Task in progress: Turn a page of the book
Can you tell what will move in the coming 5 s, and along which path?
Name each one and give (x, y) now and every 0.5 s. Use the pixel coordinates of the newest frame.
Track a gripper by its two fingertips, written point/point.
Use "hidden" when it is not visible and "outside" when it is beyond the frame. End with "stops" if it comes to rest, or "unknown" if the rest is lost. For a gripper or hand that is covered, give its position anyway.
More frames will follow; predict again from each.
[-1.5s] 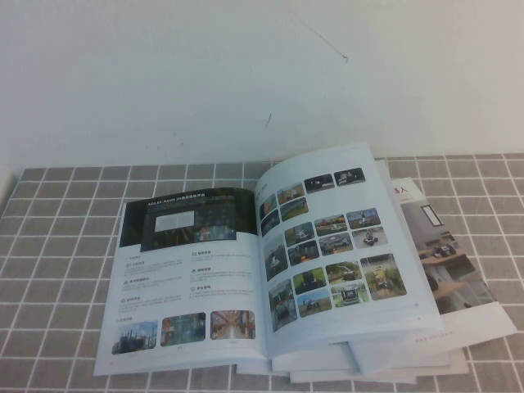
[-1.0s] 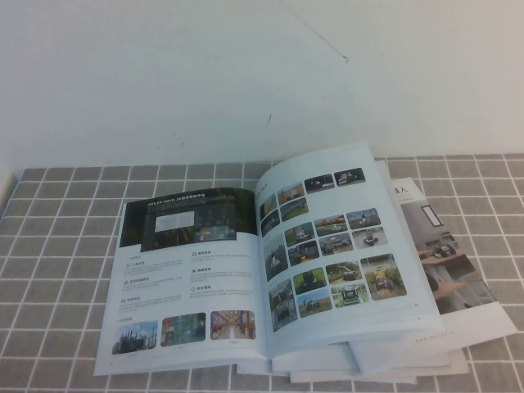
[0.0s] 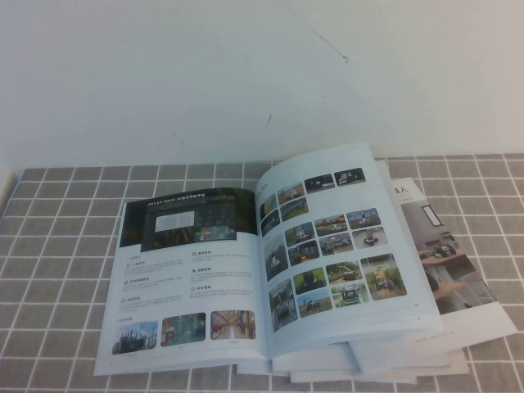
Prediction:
book page with photo grids: (343, 249) (343, 249) (343, 249) (343, 249) (343, 249) (343, 249) (343, 249) (341, 247) (337, 241) (324, 236) (299, 232)
robot's left gripper: outside outside outside outside outside outside (138, 236)/(138, 236) (187, 272)/(187, 272) (195, 294)/(195, 294) stops
robot's right gripper: outside outside outside outside outside outside (499, 228)/(499, 228) (390, 218)/(403, 215) (387, 241)/(405, 238) (346, 216)/(360, 217) (272, 218)/(287, 216)

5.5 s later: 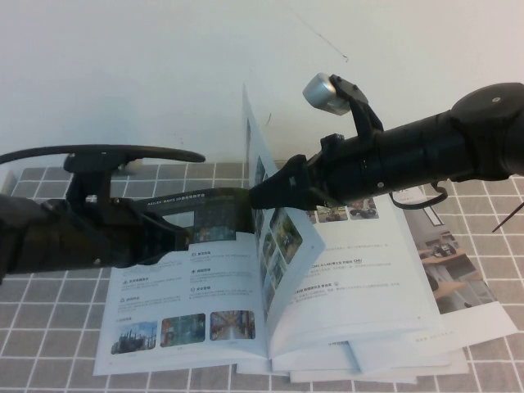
book page with photo grids: (277, 227) (266, 223) (264, 223) (237, 230) (208, 238) (194, 245) (184, 251) (184, 270) (184, 279) stops
robot's left gripper: (183, 234)/(183, 234) (222, 281)/(222, 281) (357, 327)/(357, 327) (348, 292)/(348, 292) (293, 271)/(293, 271) (293, 289)/(293, 289) (253, 341)/(253, 341) (237, 368)/(237, 368) (229, 288)/(229, 288) (204, 322)/(204, 322) (207, 322)/(207, 322)
robot's right gripper: (253, 199)/(268, 198) (246, 188)/(261, 188) (246, 188)/(261, 188) (249, 195)/(264, 193) (254, 170)/(269, 164) (308, 248)/(314, 242) (355, 296)/(359, 292) (377, 306)/(381, 303) (379, 318)/(383, 314) (368, 316)/(372, 313) (364, 319)/(368, 316)

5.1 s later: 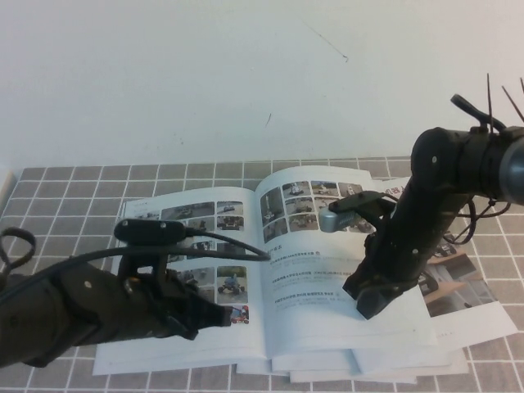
robot's left gripper: (207, 304)/(208, 304) (191, 269)/(191, 269) outside (41, 335)/(41, 335) (56, 340)/(56, 340) (56, 340)/(56, 340) (12, 374)/(12, 374) outside stops
robot's right gripper: (364, 313)/(368, 310) (460, 198)/(465, 192) outside outside outside outside stops

